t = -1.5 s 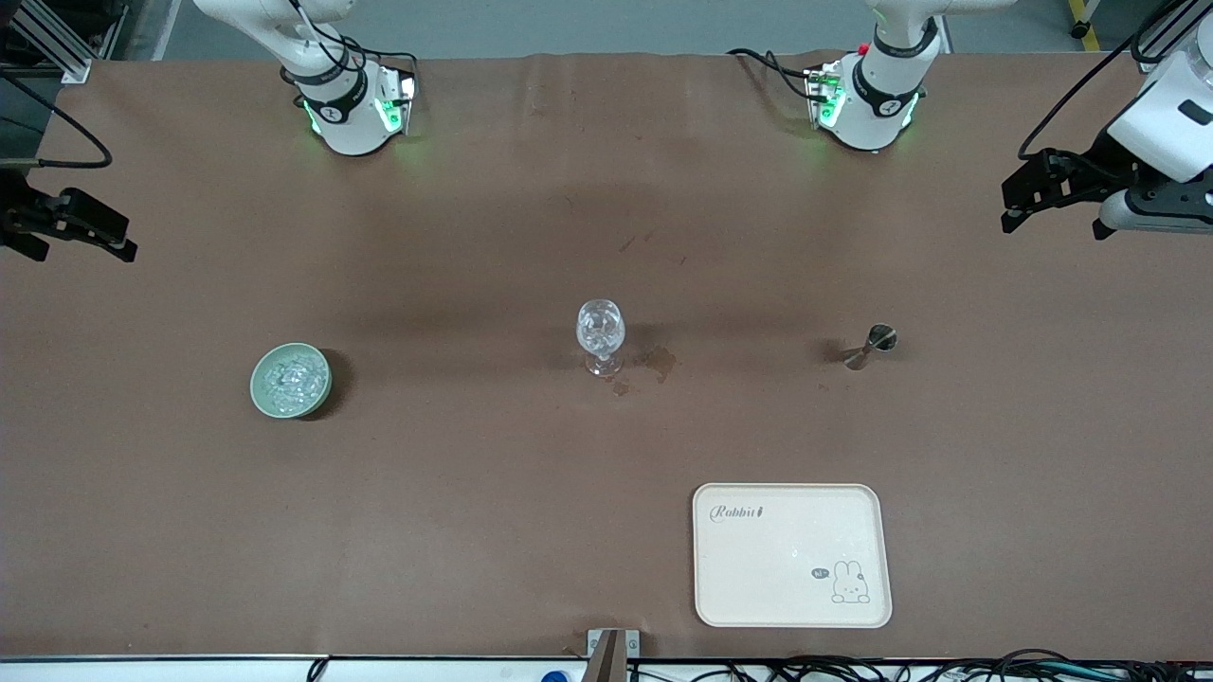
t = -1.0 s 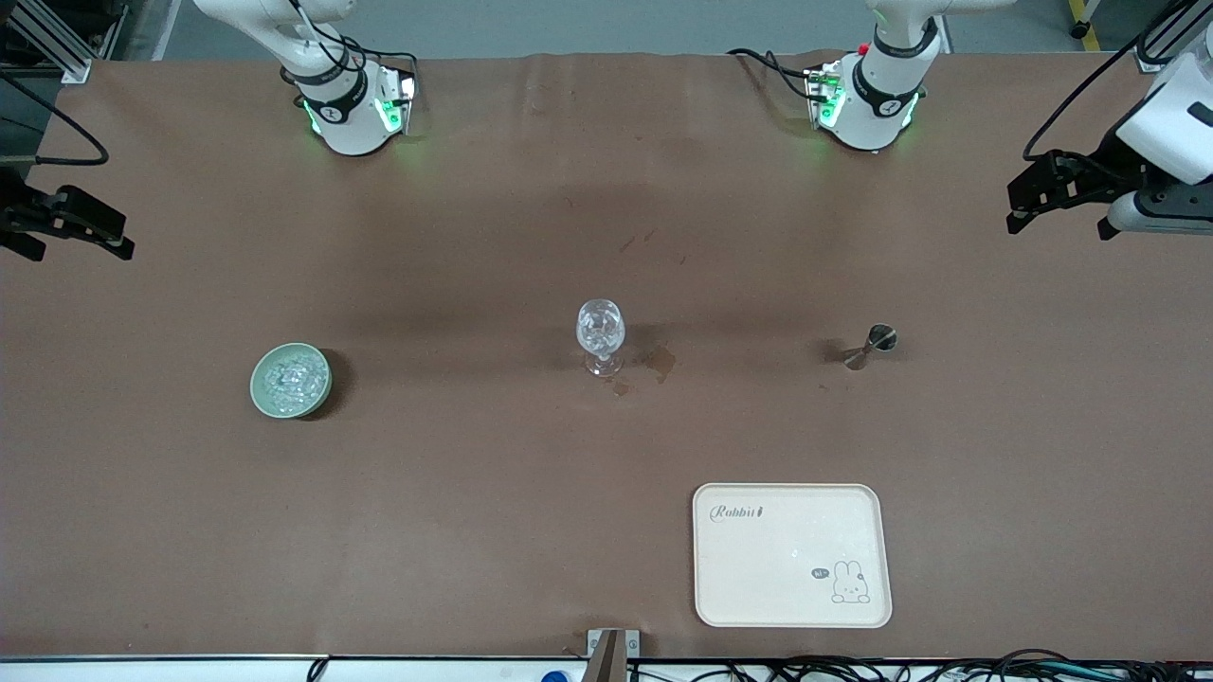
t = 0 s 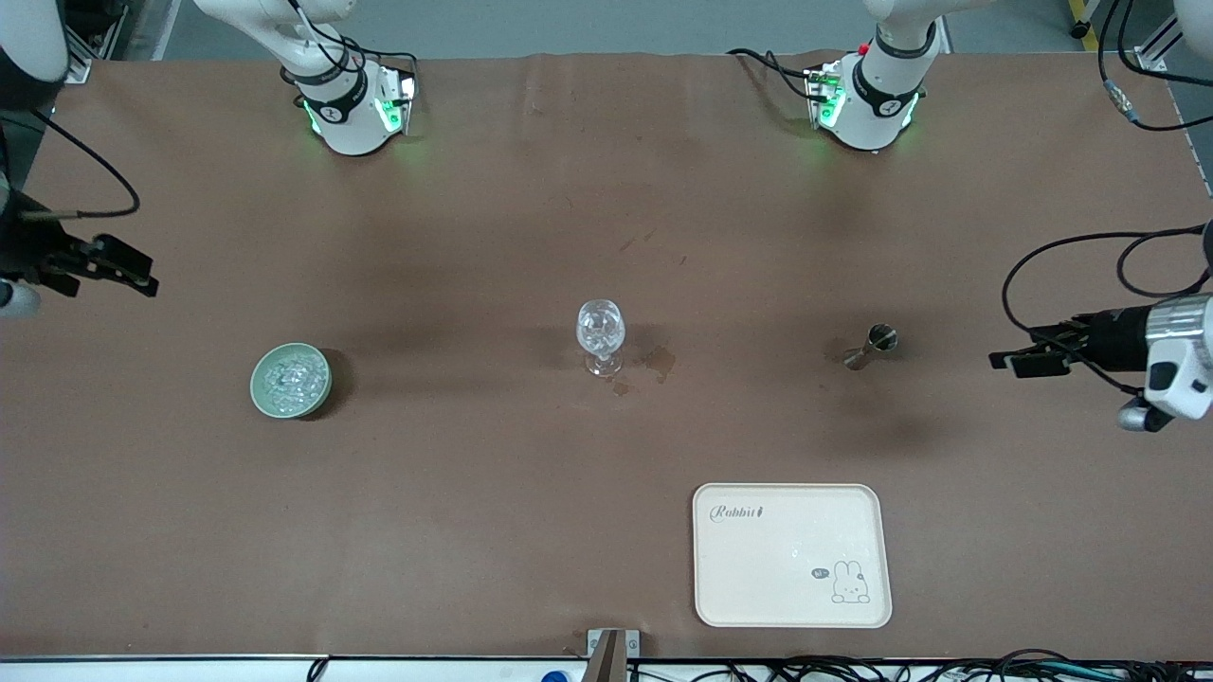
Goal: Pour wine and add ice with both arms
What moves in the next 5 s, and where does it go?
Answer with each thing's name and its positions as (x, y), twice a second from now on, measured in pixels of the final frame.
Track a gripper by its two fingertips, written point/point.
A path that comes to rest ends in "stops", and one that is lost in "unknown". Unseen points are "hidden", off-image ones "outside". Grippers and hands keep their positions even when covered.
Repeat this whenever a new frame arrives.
metal jigger: (870, 347) (870, 347) (870, 347) (870, 347) (870, 347) (870, 347) (870, 347) (870, 347) (868, 346) (854, 346) (804, 355)
clear ice cube: (301, 377) (301, 377) (301, 377) (301, 377) (301, 377) (301, 377) (301, 377) (273, 375) (208, 362) (141, 319) (124, 269)
robot's left gripper: (993, 360)/(1029, 336) (932, 370)/(950, 336) (892, 379)/(902, 338) (876, 376)/(884, 338) (870, 370)/(876, 337) (865, 364)/(872, 334) (859, 361)/(865, 334) (857, 356)/(862, 338) (857, 351)/(860, 341) (845, 355)/(848, 344) (795, 366)/(798, 354)
robot's right gripper: (79, 290)/(152, 289) (145, 336)/(207, 336) (207, 370)/(259, 370) (240, 376)/(287, 377) (261, 377)/(300, 378) (277, 377)/(304, 378) (285, 377)/(297, 378) (264, 375)/(277, 376) (193, 364)/(209, 365) (125, 310)/(144, 311) (114, 264)/(133, 265)

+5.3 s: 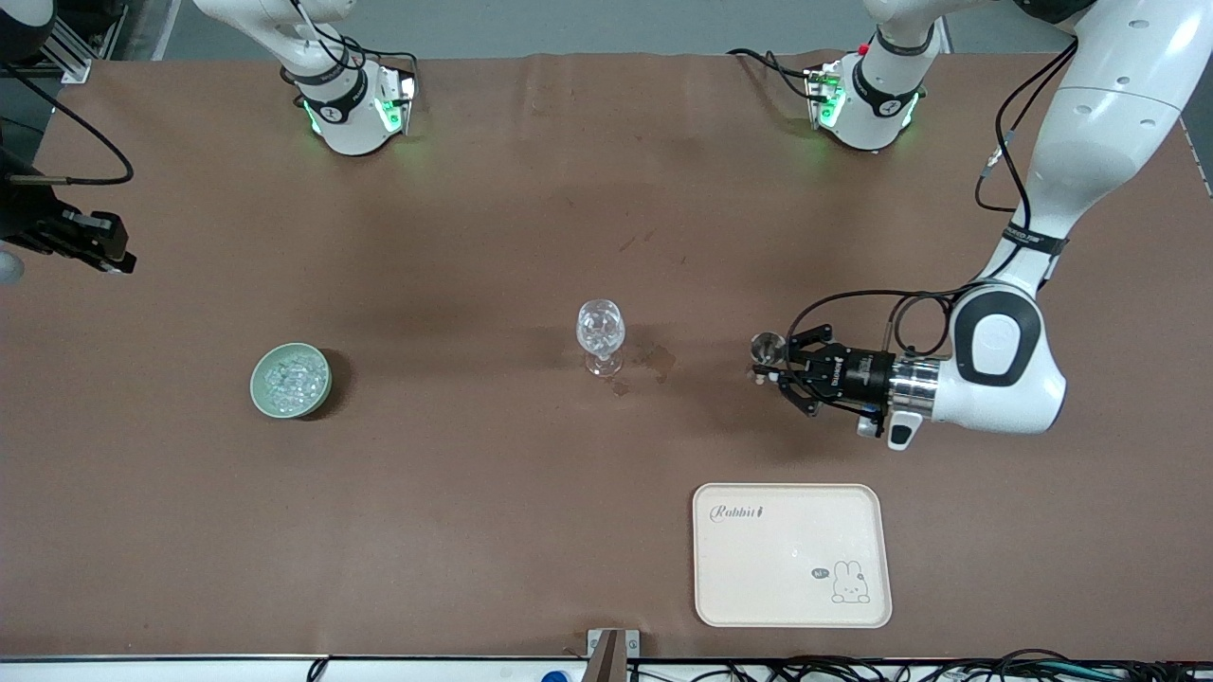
metal jigger: (764, 356) (694, 348) (657, 336) (621, 324) (613, 321) (614, 320) (608, 316) (610, 318) (609, 314) (605, 308) (622, 322)
robot's left gripper: (754, 367)/(756, 355) (686, 362)/(689, 348) (644, 342)/(646, 329) (628, 336)/(631, 324) (632, 335)/(634, 322) (637, 335)/(638, 323) (632, 331)/(634, 319) (638, 335)/(639, 322) (638, 329)/(639, 316) (640, 330)/(640, 318) (628, 326)/(630, 313)

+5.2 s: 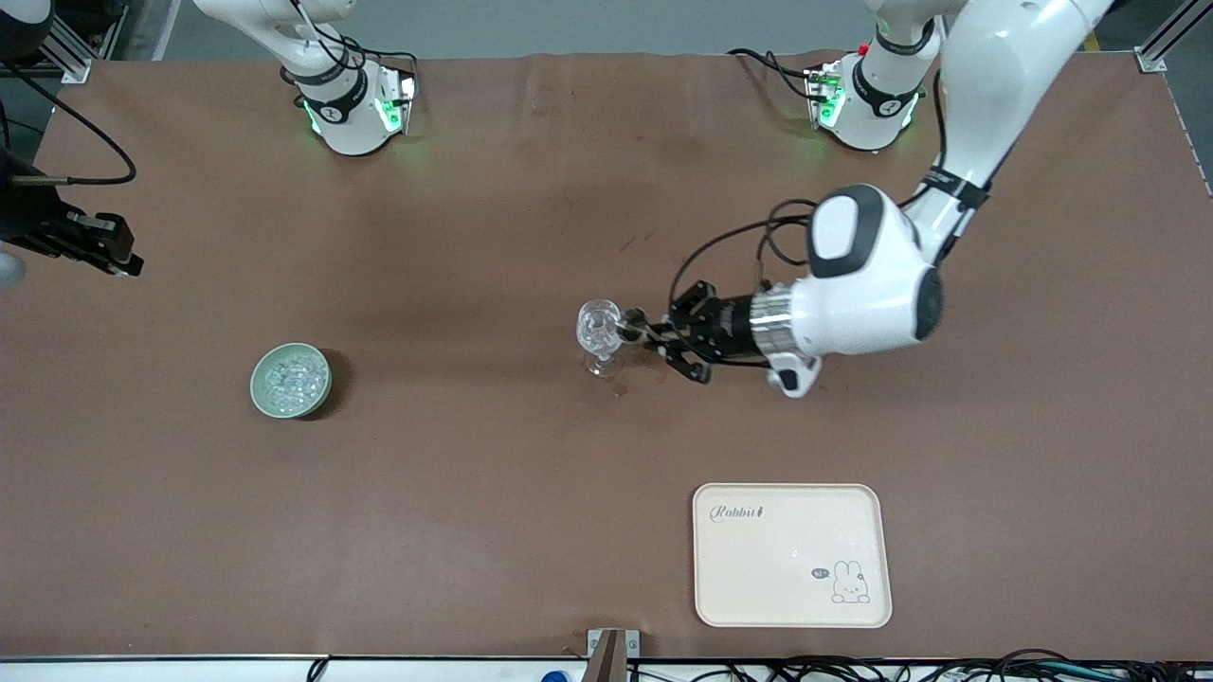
metal jigger: (633, 332) (760, 429) (836, 479) (847, 495) (851, 508) stops
clear ice cube: (125, 271) (166, 283) (309, 304) (461, 316) (578, 316) hidden hidden hidden (601, 333) stops
robot's left gripper: (649, 346)/(650, 332) (756, 439)/(753, 424) (830, 494)/(825, 479) (841, 507)/(836, 493) (849, 522)/(843, 510) (840, 524)/(834, 512) (854, 537)/(838, 504) (902, 515)/(887, 461) (955, 459)/(963, 407) (947, 418)/(982, 378) (978, 393)/(1045, 375)
robot's right gripper: (119, 268)/(138, 268) (153, 279)/(172, 279) (301, 301)/(319, 303) (452, 314)/(469, 318) (556, 313)/(571, 317) (590, 301)/(605, 304) (594, 317)/(608, 320) (591, 317)/(614, 322) (546, 319)/(604, 333) (366, 337)/(432, 357) (192, 316)/(261, 334)

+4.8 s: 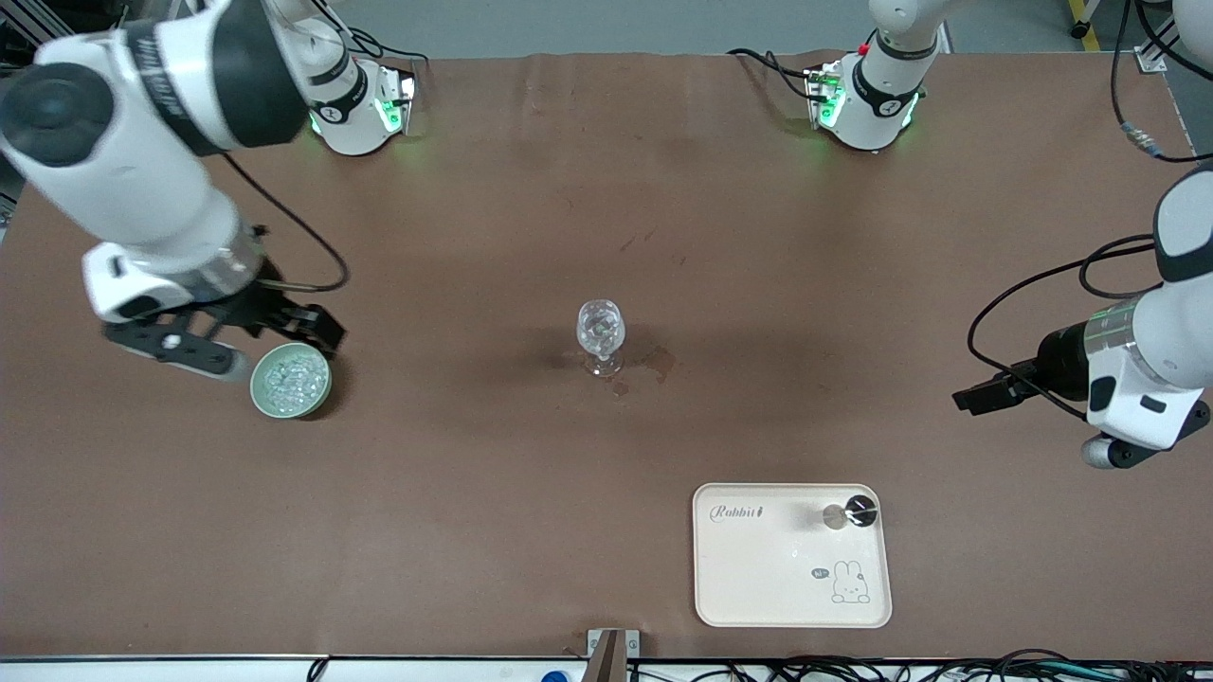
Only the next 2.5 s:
robot's left gripper: (960, 401)/(1012, 373) (989, 380)/(1064, 371) (994, 338)/(1077, 329) (1006, 258)/(1091, 258) (993, 201)/(1076, 201) (996, 205)/(1077, 205)
robot's right gripper: (265, 332)/(332, 352) (131, 296)/(202, 311) (58, 271)/(135, 281) (33, 250)/(118, 254) (25, 232)/(111, 228) (42, 250)/(125, 238)

